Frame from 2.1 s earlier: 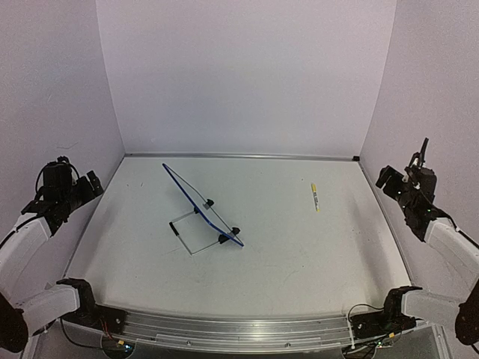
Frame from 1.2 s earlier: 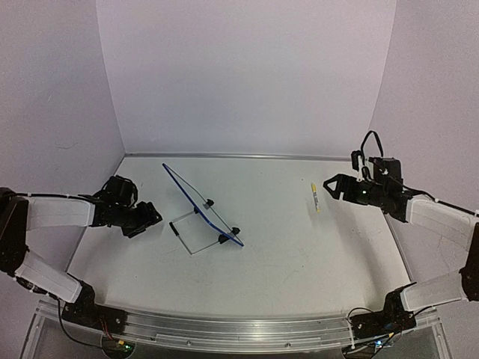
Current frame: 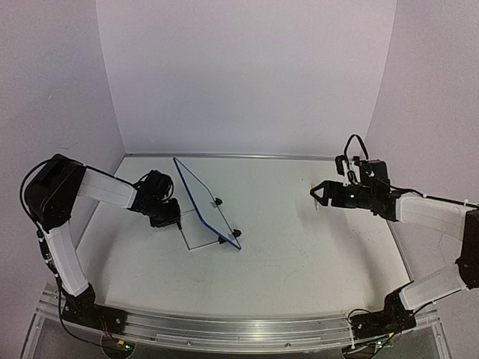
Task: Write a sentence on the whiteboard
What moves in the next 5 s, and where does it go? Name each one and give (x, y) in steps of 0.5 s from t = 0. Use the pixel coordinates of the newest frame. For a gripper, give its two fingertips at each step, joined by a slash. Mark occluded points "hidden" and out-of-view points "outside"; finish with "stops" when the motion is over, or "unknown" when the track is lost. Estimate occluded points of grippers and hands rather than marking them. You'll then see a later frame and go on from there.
blue-framed whiteboard on stand: (208, 207) (213, 207) (217, 207) (219, 207) (219, 207) (218, 207) (218, 205) (217, 200) (242, 188) (247, 186) (246, 185)
left gripper: (180, 219)/(178, 215) (185, 210)/(183, 206) (190, 200)/(187, 197) (186, 196)/(184, 192) (177, 195)/(174, 191) (167, 194)/(164, 190) (160, 194)/(157, 190) (156, 196)/(153, 192) (156, 196)/(153, 191) (154, 188)/(150, 181) (144, 157)/(140, 153)
right gripper: (310, 193)/(312, 190) (287, 202)/(289, 198) (264, 210)/(267, 207) (253, 215)/(255, 210) (250, 216)/(251, 211) (246, 218)/(247, 211) (247, 219)/(246, 213) (253, 220)/(251, 215) (270, 219)/(268, 212) (276, 214)/(274, 207) (295, 194)/(296, 188)

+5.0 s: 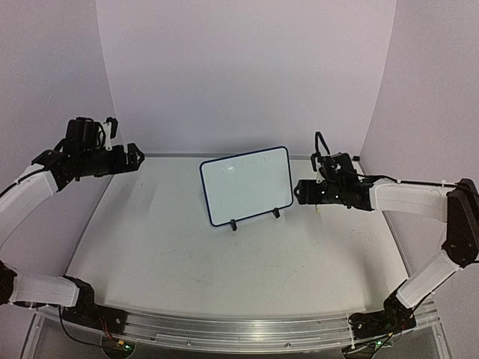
white and yellow marker: (315, 197) (315, 197) (315, 197) (318, 196) (323, 195) (297, 179) (257, 197) (245, 200) (239, 200) (233, 195) (235, 189)
yellow marker cap: hidden hidden hidden hidden (319, 183) (288, 161) (242, 181) (228, 186) (221, 188) (212, 186) (213, 182)
left gripper: (144, 157)/(140, 153) (156, 162)/(152, 158) (165, 167)/(162, 164) (166, 168)/(164, 165) (165, 168)/(163, 165) (188, 175)/(186, 172) (232, 183)/(229, 177) (234, 184)/(231, 180) (225, 186)/(223, 182) (216, 184)/(214, 181) (216, 180)/(214, 177)
right gripper: (295, 194)/(296, 188) (306, 198)/(316, 196) (312, 203)/(322, 202) (317, 202)/(324, 202) (323, 201)/(328, 200) (302, 192)/(304, 188) (264, 208)/(267, 205) (254, 211)/(256, 207) (247, 211)/(249, 208) (241, 205)/(243, 202) (237, 188)/(239, 184)

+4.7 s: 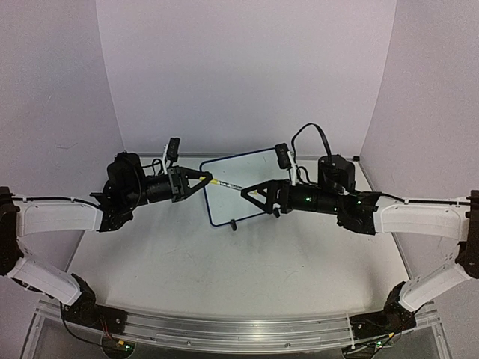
white and yellow marker: (231, 186) (238, 191) (235, 185) (241, 183) (242, 182) (242, 181) (241, 182) (241, 183) (250, 186) (270, 178) (283, 184)
yellow marker cap: (209, 180) (216, 183) (213, 178) (218, 178) (220, 176) (219, 176) (219, 178) (219, 179) (205, 177) (180, 183) (173, 230)
left gripper: (212, 178)/(210, 175) (219, 181)/(218, 178) (216, 176)/(215, 173) (221, 176)/(219, 173) (222, 174)/(221, 171) (222, 174)/(220, 171) (222, 175)/(220, 172) (222, 177)/(220, 174) (208, 175)/(207, 172) (183, 181)/(182, 178) (176, 229)/(176, 225)
right gripper: (241, 194)/(242, 191) (234, 182)/(237, 178) (246, 180)/(249, 177) (239, 184)/(240, 180) (235, 187)/(236, 183) (234, 185)/(236, 181) (235, 184)/(236, 181) (235, 184)/(236, 180) (245, 185)/(246, 182) (265, 177)/(267, 174) (277, 183)/(278, 181)

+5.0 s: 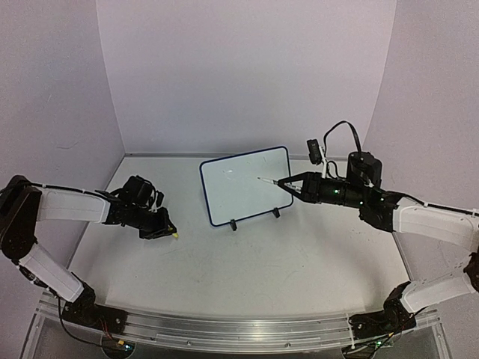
white and yellow marker: (284, 185) (284, 187) (284, 189) (279, 188) (269, 185) (256, 181) (250, 180) (244, 180) (241, 178) (236, 172) (233, 170)
left gripper: (175, 232)/(176, 228) (166, 240)/(182, 233) (158, 234)/(182, 228) (187, 189)/(193, 184) (202, 171)/(201, 166) (206, 173)/(205, 168) (204, 175)/(204, 172) stops
right gripper: (278, 184)/(279, 181) (278, 187)/(279, 184) (277, 188)/(279, 185) (272, 188)/(274, 185) (262, 185)/(264, 182) (249, 181)/(251, 178) (243, 180)/(244, 177) (237, 181)/(238, 178) (233, 179)/(235, 176) (228, 173)/(229, 170) (225, 171)/(226, 168)

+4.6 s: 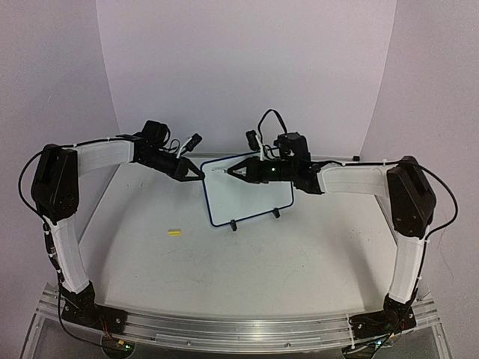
white and yellow marker: (235, 171) (232, 170) (229, 169) (229, 174) (230, 185) (232, 171) (232, 172) (231, 174) (228, 178) (228, 181) (232, 182)
right gripper: (227, 172)/(228, 169) (224, 171)/(226, 168) (222, 170)/(223, 167) (222, 175)/(223, 172) (223, 185)/(225, 182) (225, 171)/(226, 168) (224, 173)/(226, 170) (223, 175)/(225, 172) (220, 180)/(222, 177) (221, 182)/(222, 179) (225, 182)/(226, 179)

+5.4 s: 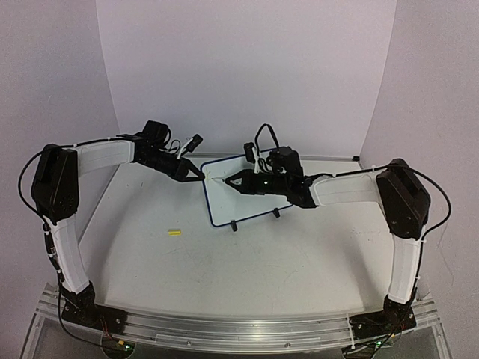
white and yellow marker: (232, 182) (239, 175) (236, 175) (234, 175) (232, 176) (233, 180) (234, 179) (233, 171) stops
right gripper: (225, 182)/(226, 179) (231, 175)/(233, 172) (229, 176)/(230, 173) (226, 176)/(228, 173) (225, 177)/(226, 174) (225, 181)/(227, 178) (226, 180)/(228, 177) (226, 171)/(227, 168) stops

